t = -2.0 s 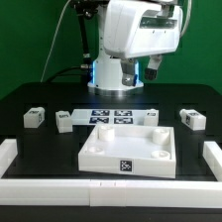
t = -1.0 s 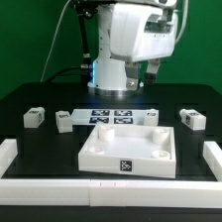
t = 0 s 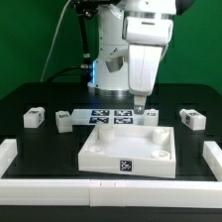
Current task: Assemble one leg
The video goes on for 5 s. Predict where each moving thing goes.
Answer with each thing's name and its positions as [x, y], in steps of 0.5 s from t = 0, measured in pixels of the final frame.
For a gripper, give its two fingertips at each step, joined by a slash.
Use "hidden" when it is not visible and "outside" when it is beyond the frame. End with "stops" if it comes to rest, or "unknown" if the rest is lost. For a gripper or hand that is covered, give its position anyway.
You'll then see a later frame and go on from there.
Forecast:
white square tabletop: [129, 151] [129, 151] [126, 152] [126, 152] [126, 152] [126, 152] [126, 152] [134, 153] [158, 160] [166, 164] [166, 164]
gripper: [139, 112]/[140, 103] [138, 137]/[139, 126] [140, 136]/[142, 126] [142, 133]/[144, 123] [146, 140]/[150, 129] [143, 141]/[146, 132] [145, 137]/[145, 136] [145, 136]/[145, 135] [158, 143]/[157, 142] [167, 147]/[166, 146] [168, 151]/[164, 143]

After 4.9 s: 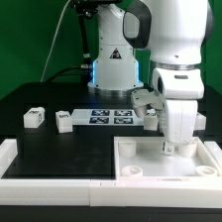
gripper: [168, 151]/[164, 143] [169, 155]/[163, 140] [171, 135]/[168, 124] [170, 128]/[173, 118] [167, 122]/[191, 117] [180, 118]/[210, 115] [178, 116]/[207, 115] [180, 114]/[207, 111] [179, 113]/[206, 110] [180, 113]/[205, 110] [180, 119]/[204, 116]

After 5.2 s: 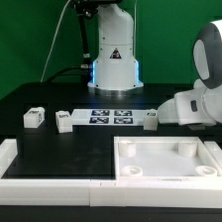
white table leg with tags: [193, 119] [193, 106] [193, 92] [193, 84] [193, 83] [195, 84] [194, 89] [206, 92] [202, 103] [197, 114] [192, 125]
gripper: [184, 119]/[200, 117] [186, 118]/[198, 117] [184, 94]/[196, 93] [188, 85]/[200, 84] [184, 83]/[197, 82] [186, 83]/[199, 81] [183, 90]/[196, 89] [197, 91]/[211, 89] [196, 92]/[210, 90] [192, 114]/[207, 112] [182, 121]/[198, 121]

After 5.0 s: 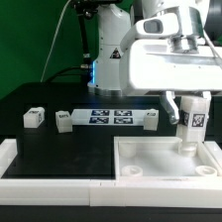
white table leg with tags: [192, 125] [204, 130] [209, 140] [212, 143] [209, 145] [205, 147] [204, 148] [204, 148] [204, 148] [204, 148] [206, 148]
gripper: [182, 121]/[198, 121] [194, 127]/[209, 126] [198, 138]/[213, 136] [201, 140]/[216, 139] [195, 147]/[210, 145] [193, 148]/[213, 146] [186, 149]/[220, 145] [188, 137]/outside [188, 140]/outside [186, 142]/outside [196, 143]/[216, 138]

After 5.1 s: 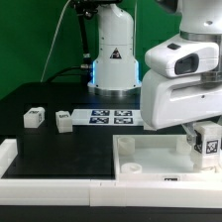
gripper: [198, 143]/[214, 138] [197, 142]/[217, 141] [205, 139]/outside [209, 139]/[220, 146] [197, 137]/outside [191, 144]/outside [198, 146]/outside [200, 145]/[219, 144] [201, 143]/[220, 148] [204, 141]/[218, 150] [195, 138]/outside

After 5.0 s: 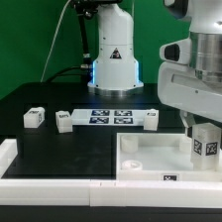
gripper: [195, 138]/outside [189, 144]/outside [193, 147]/outside [198, 147]/[218, 148] [196, 145]/[212, 151] [197, 144]/[211, 152] [189, 142]/outside [185, 147]/outside [185, 149]/[220, 145] [194, 148]/[213, 147] [200, 145]/[218, 150]

